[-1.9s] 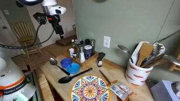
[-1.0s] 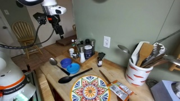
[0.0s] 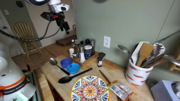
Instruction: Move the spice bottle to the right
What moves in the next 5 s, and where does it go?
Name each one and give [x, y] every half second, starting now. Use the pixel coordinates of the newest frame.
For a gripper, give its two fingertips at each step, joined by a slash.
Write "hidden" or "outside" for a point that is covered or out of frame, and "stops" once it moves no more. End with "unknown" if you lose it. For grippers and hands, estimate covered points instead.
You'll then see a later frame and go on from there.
steel-capped pepper grinder: [93, 47] [93, 47] [93, 47] [93, 47] [93, 47] [93, 47] [93, 47] [93, 47] [93, 47] [93, 47] [94, 42]
gripper: [68, 34]/[63, 31] [78, 36]/[72, 33] [85, 38]/[79, 36] [89, 40]/[83, 38] [92, 41]/[86, 39] [94, 42]/[88, 40] [94, 43]/[89, 41] [95, 44]/[89, 42] [95, 44]/[90, 43] [95, 44]/[91, 43] [95, 38]/[90, 37]

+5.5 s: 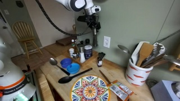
steel-capped pepper grinder: [95, 38] [97, 38] [100, 39] [108, 40] [114, 43] [115, 51] [115, 61] [114, 62] [114, 65] [115, 67] [115, 68]
gripper: [98, 33]/[93, 32] [103, 33]/[98, 32] [103, 34]/[98, 33] [112, 36]/[107, 34] [119, 37]/[114, 35] [120, 44]/[114, 41] [122, 57]/[116, 52] [117, 60]/[112, 55] [119, 61]/[113, 56] [119, 65]/[114, 60] [119, 65]/[113, 59]

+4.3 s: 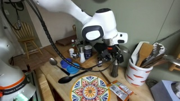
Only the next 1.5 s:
gripper: [119, 63]/[114, 59] [118, 65]/[114, 61] [120, 64]/[112, 58] [111, 63]/[103, 56]

